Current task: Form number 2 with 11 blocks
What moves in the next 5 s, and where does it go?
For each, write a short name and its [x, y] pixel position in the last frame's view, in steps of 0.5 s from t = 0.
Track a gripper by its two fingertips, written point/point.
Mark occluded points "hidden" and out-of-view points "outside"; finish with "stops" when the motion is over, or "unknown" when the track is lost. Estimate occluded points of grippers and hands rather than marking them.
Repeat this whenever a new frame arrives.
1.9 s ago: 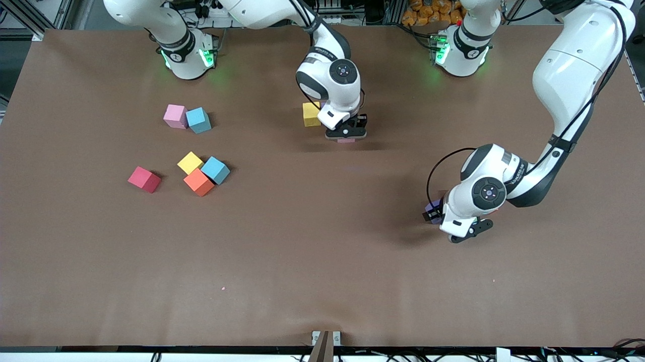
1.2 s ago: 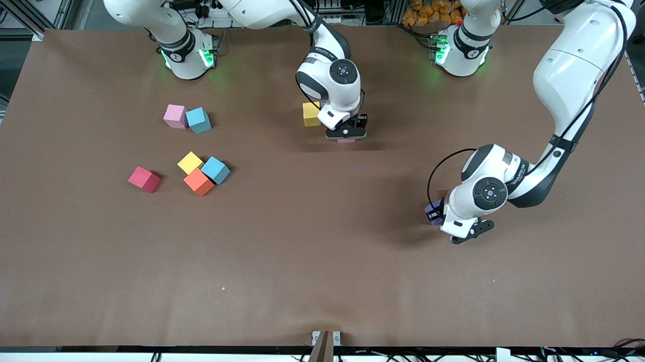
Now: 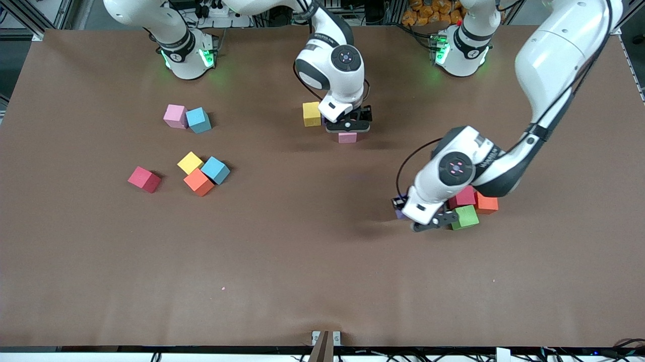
purple block: [406, 208] [389, 203] hidden hidden hidden hidden [349, 154] [349, 151] stops
robot's left gripper: [401, 208]/[416, 203] [381, 198]/[396, 196] [357, 182]/[372, 180] [342, 170]/[357, 167] [339, 164]/[353, 161] [341, 160]/[355, 158] [341, 159]/[355, 157] [341, 155]/[355, 154] [340, 151]/[354, 149] stops
robot's right gripper: [336, 126]/[361, 125] [305, 124]/[334, 124] [250, 138]/[280, 132] [204, 156]/[233, 147] [171, 161]/[198, 148] [138, 180]/[161, 162] [133, 194]/[151, 173] [134, 191]/[151, 170] [132, 190]/[148, 169] [138, 190]/[152, 171] [141, 192]/[150, 178]

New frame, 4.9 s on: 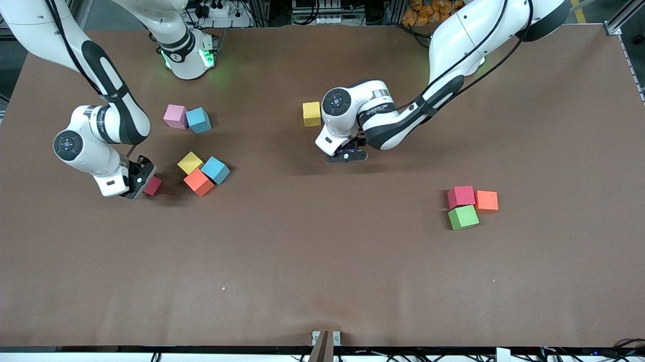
red block: [146, 182] [144, 187] [159, 186] [184, 184] [213, 179] [251, 171] [292, 162] [317, 155] [324, 150] stops
robot's left gripper: [341, 149]/[355, 148] [341, 149]/[355, 147] [338, 147]/[359, 144] [331, 145]/[356, 140] [337, 154]/[364, 147] [371, 180]/[398, 170] [412, 205]/[440, 195] [453, 219]/[483, 212] [467, 221]/[497, 219] [457, 225]/[486, 224] [452, 227]/[481, 226]
robot's right gripper: [142, 190]/[151, 176] [137, 196]/[147, 181] [154, 196]/[161, 180] [172, 195]/[179, 179] [204, 188]/[210, 172] [245, 179]/[251, 163] [288, 172]/[292, 156] [315, 163]/[318, 148] [321, 159]/[323, 144] [323, 158]/[325, 144] [325, 156]/[327, 142]

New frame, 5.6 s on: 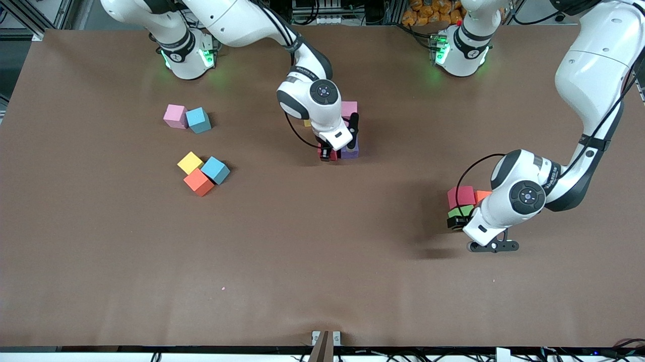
green block: [464, 217] [464, 217] [464, 217] [464, 217] [464, 217] [464, 217] [463, 217] [462, 217] [454, 218] [446, 218] [413, 211]
robot's left gripper: [455, 227]/[483, 226] [455, 227]/[483, 226] [447, 224]/[475, 224] [450, 225]/[477, 224] [453, 225]/[478, 224] [454, 222]/[479, 221] [454, 221]/[478, 219] [454, 220]/[476, 219] [455, 220]/[473, 219] [445, 221]/[462, 220] [412, 216]/[428, 211]
robot's right gripper: [327, 158]/[329, 144] [327, 158]/[329, 144] [328, 159]/[330, 145] [329, 158]/[331, 144] [329, 159]/[331, 142] [329, 161]/[332, 140] [331, 161]/[334, 138] [325, 154]/[328, 130] [284, 175]/[295, 150] [206, 202]/[227, 179] [168, 187]/[191, 168]

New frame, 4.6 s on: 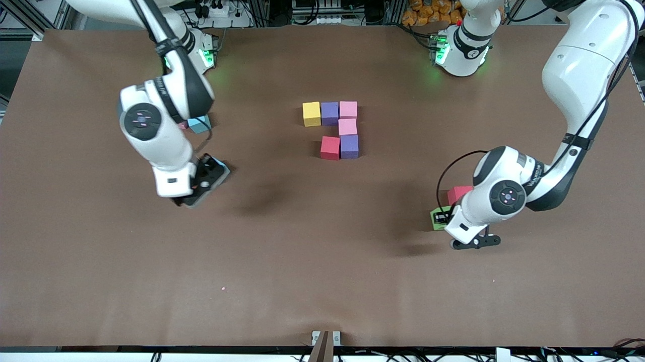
green block: [444, 218] [404, 209] [370, 193] [340, 176] [315, 159] [305, 147] [305, 147] [307, 147] stops
yellow block: hidden [190, 164] [190, 164] [190, 164] [190, 164] [190, 164] [190, 164] [186, 168] [182, 172] stops
robot's left gripper: [440, 221]/[457, 219] [401, 213]/[417, 207] [361, 198]/[374, 188] [330, 177]/[341, 165] [314, 162]/[321, 148] [305, 148]/[309, 133] [305, 151]/[308, 136] [306, 152]/[308, 137] [312, 154]/[312, 139] stops
robot's right gripper: [192, 201]/[214, 179] [166, 182]/[189, 163] [171, 169]/[191, 151] [182, 170]/[201, 152] [177, 174]/[195, 155] [181, 178]/[198, 159] [185, 176]/[196, 163] [180, 177]/[192, 165] [172, 178]/[183, 165] stops

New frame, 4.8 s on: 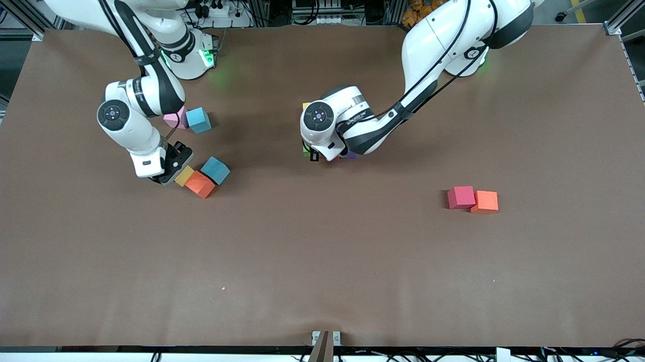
yellow block: [182, 173] [179, 177] [182, 178] [184, 178] [198, 177] [242, 172] [286, 166] [303, 164] [308, 163] stops
robot's left gripper: [314, 152]/[314, 137] [315, 158]/[316, 134] [313, 159]/[315, 134] [310, 158]/[313, 133] [335, 182]/[342, 155] [391, 207]/[397, 178] [448, 218]/[449, 188] [472, 215]/[473, 186] [470, 215]/[471, 187] [466, 215]/[467, 187] [461, 213]/[463, 186]
robot's right gripper: [173, 179]/[184, 166] [169, 183]/[180, 169] [166, 183]/[178, 169] [165, 184]/[176, 170] [184, 183]/[197, 169] [230, 176]/[246, 166] [283, 166]/[300, 162] [298, 166]/[314, 164] [302, 165]/[318, 164] stops

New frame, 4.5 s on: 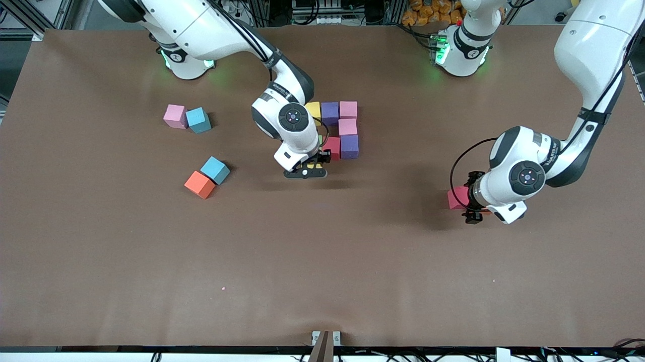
crimson block: [462, 198] [462, 198] [462, 198] [462, 198] [462, 198] [462, 199] [462, 201] [462, 206] [453, 208] [438, 211] [409, 212]
robot's left gripper: [466, 215]/[467, 187] [461, 213]/[463, 186] [461, 212]/[463, 185] [462, 212]/[463, 185] [462, 212]/[463, 186] [462, 209]/[464, 189] [463, 209]/[464, 192] [463, 214]/[464, 197] [454, 218]/[455, 201] [439, 220]/[442, 203] [410, 222]/[415, 205]
robot's right gripper: [303, 165]/[320, 164] [304, 166]/[320, 165] [304, 165]/[321, 164] [305, 165]/[321, 164] [304, 165]/[320, 164] [301, 165]/[323, 165] [300, 173]/[325, 173] [266, 173]/[294, 171] [213, 180]/[240, 173] [175, 190]/[199, 175] [173, 203]/[185, 178]

